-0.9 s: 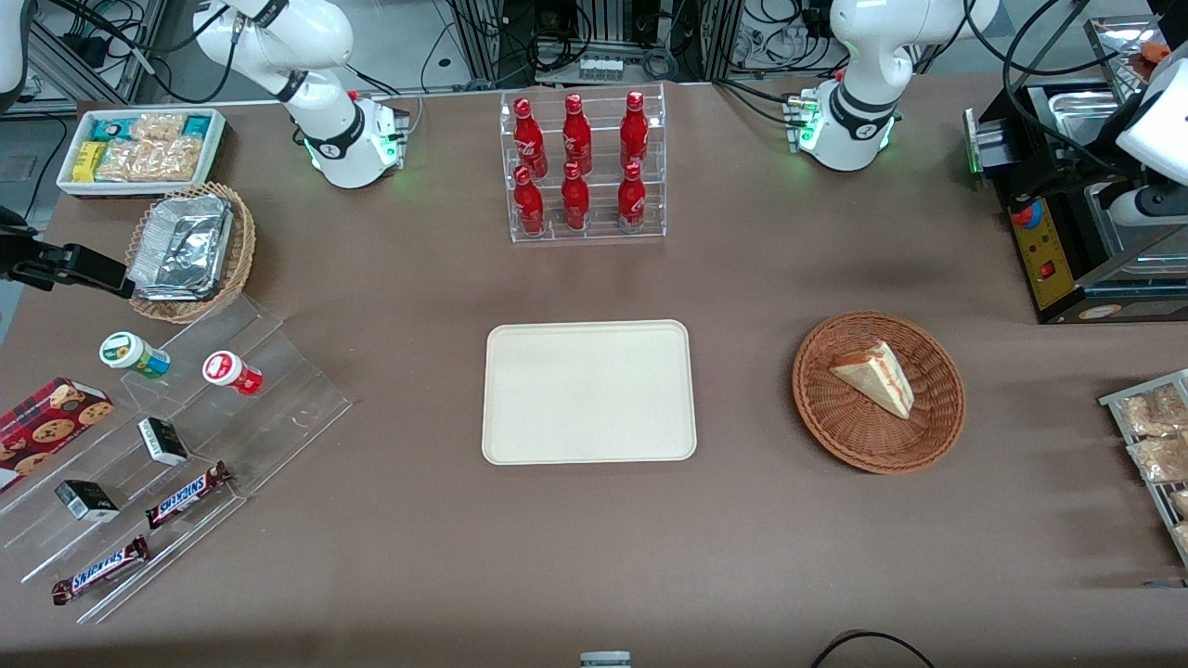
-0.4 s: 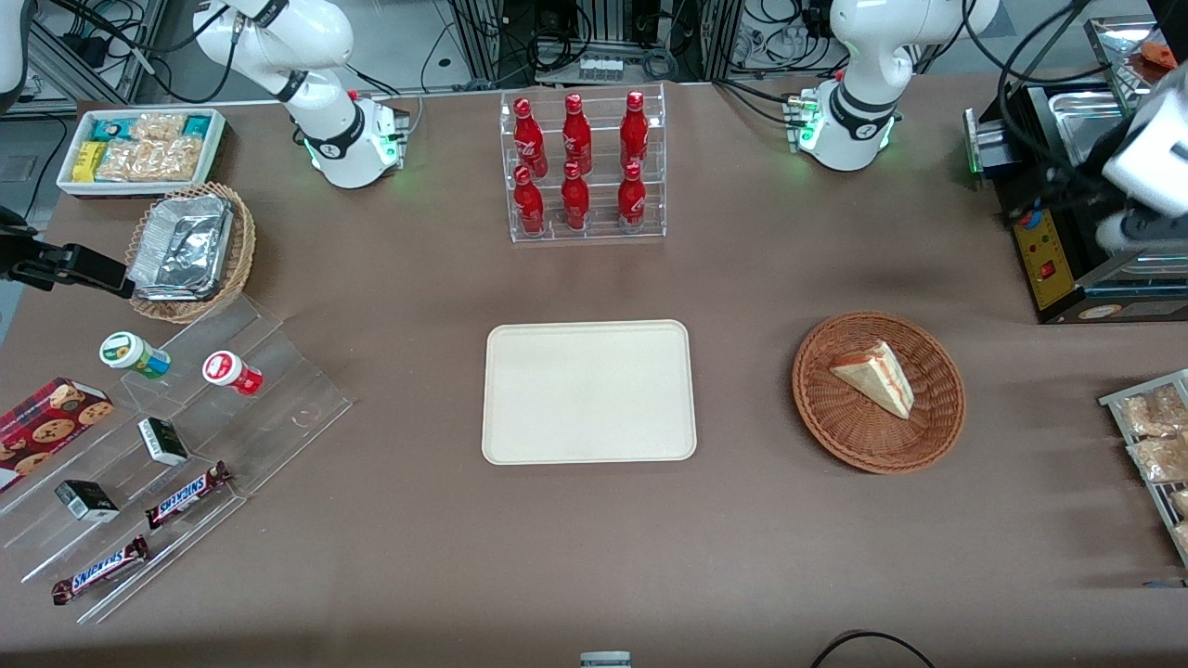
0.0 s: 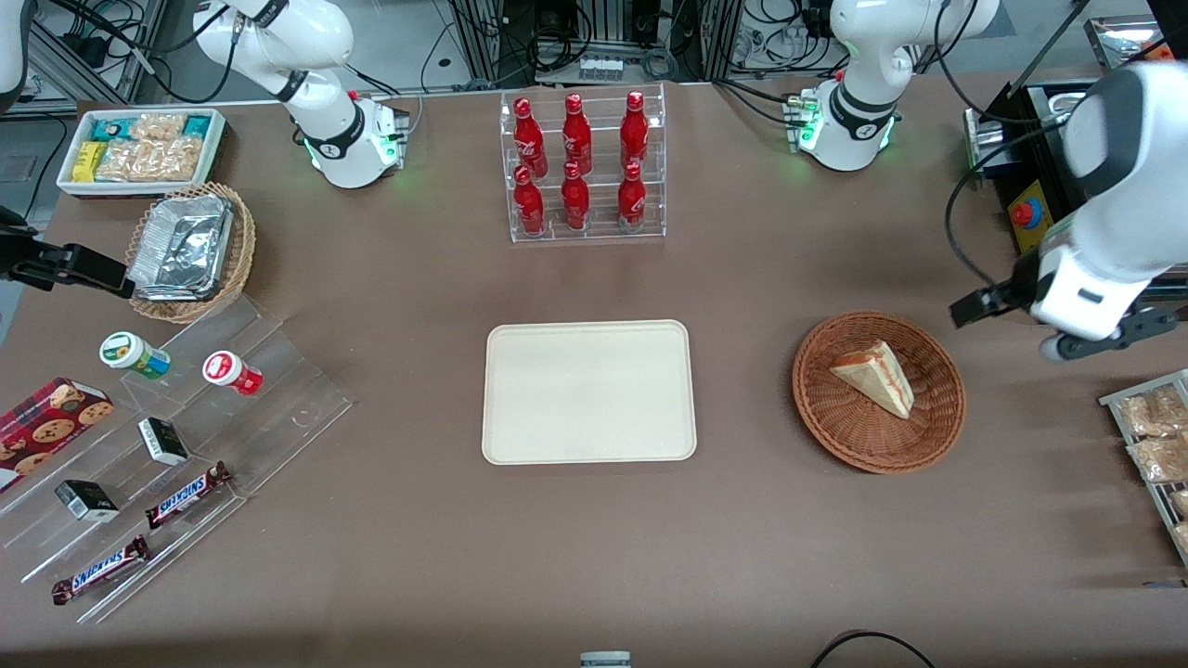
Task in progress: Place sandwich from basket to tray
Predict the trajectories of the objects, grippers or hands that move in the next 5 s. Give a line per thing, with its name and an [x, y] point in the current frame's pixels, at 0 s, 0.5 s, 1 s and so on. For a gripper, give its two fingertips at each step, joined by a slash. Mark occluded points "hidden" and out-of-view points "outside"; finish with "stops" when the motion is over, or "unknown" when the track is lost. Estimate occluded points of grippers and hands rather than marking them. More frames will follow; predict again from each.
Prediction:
triangular sandwich: [876, 377] [876, 377] [876, 377] [876, 377] [880, 374] [887, 370] [863, 357] [768, 358] [660, 374] [603, 378] [595, 383]
gripper: [957, 322]/[1018, 302] [897, 372]/[934, 336] [870, 375]/[904, 340] [864, 373]/[897, 338] [866, 379]/[893, 347] [871, 375]/[882, 363] [873, 338]/[882, 331] [752, 326]/[763, 321] [655, 350]/[665, 348] [596, 355]/[606, 354] [594, 365]/[603, 365]

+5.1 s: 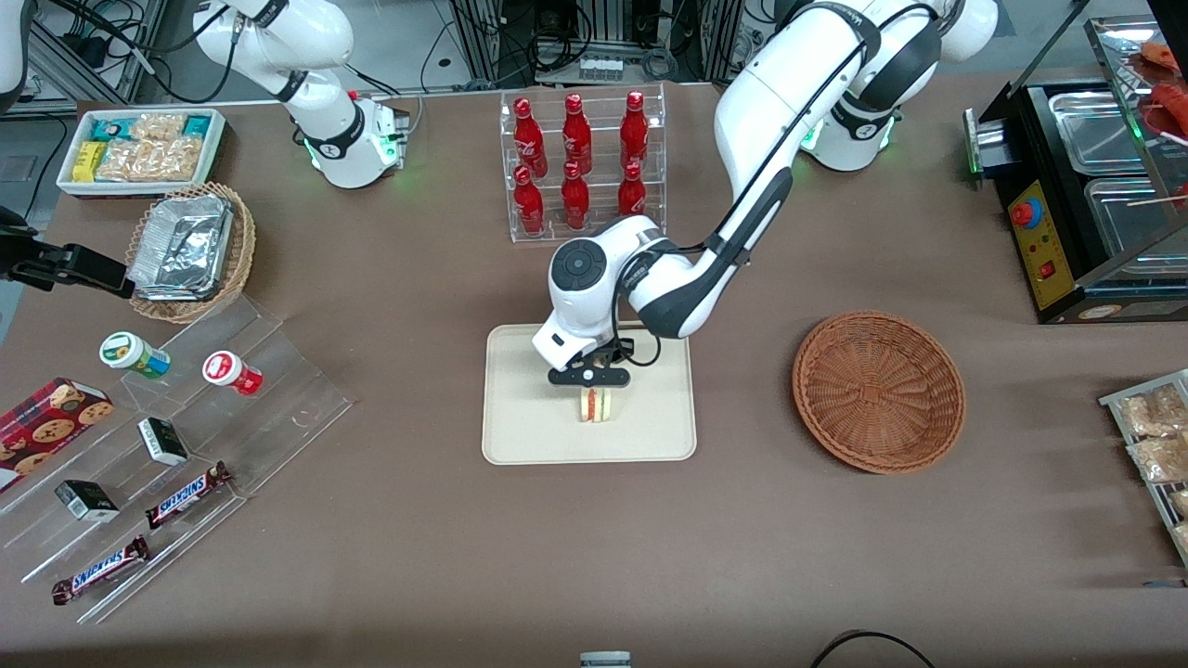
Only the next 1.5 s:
gripper: [593, 367]/[602, 366] [574, 374]/[610, 374] [616, 362]/[673, 348] [755, 310]/[821, 285]

